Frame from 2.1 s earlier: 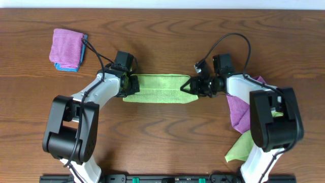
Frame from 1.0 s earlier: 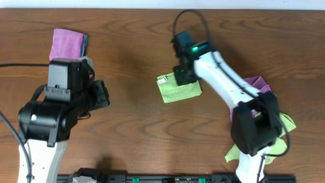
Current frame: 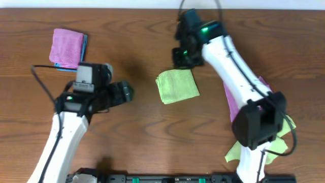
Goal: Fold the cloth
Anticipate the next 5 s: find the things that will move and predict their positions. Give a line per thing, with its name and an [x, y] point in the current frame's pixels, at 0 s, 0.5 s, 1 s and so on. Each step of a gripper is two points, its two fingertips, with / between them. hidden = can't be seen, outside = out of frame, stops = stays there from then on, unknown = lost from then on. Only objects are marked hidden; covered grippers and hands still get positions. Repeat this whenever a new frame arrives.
green cloth: [177, 85] [177, 85] [177, 85] [174, 87] [168, 90] [138, 66] [72, 29] [60, 35] [61, 30] [68, 39] [66, 45]
robot's left gripper: [116, 97]/[135, 90] [150, 100]/[164, 92] [155, 98]/[167, 88] [156, 98]/[168, 87] [160, 99]/[160, 99] [137, 63]/[137, 63] [60, 35]/[60, 35] [62, 38]/[62, 38] [64, 36]/[64, 36] [69, 53]/[70, 44] [70, 64]/[67, 48]
robot's right gripper: [181, 66]/[181, 66] [209, 77]/[209, 77] [200, 78]/[200, 78] [182, 82]/[182, 82] [179, 83]/[179, 83] [201, 83]/[201, 83] [203, 85]/[203, 85] [203, 88]/[203, 88] [198, 88]/[198, 88] [196, 89]/[196, 89] [194, 90]/[194, 90]

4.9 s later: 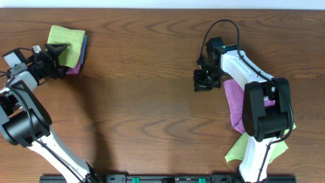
robot's left gripper: [69, 63]/[67, 47] [59, 69]/[61, 50] [64, 82]/[79, 67] [86, 116]/[112, 118] [89, 146]/[115, 148] [87, 148]/[113, 148] [71, 131]/[101, 135] [76, 120]/[103, 120] [78, 125]/[103, 123] [83, 129]/[107, 126] [83, 129]/[106, 126]
robot's right gripper: [195, 90]/[195, 90] [189, 93]/[189, 93] [202, 86]/[202, 86] [224, 107]/[228, 106] [222, 137]/[250, 124] stops

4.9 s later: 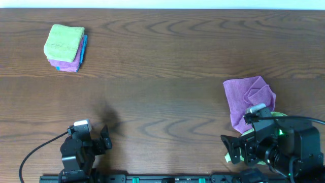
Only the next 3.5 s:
robot's right gripper: [222, 137]/[250, 124] [222, 137]/[250, 124] [225, 124]/[254, 111] [221, 129]/[248, 120] [216, 134]/[240, 126] stops

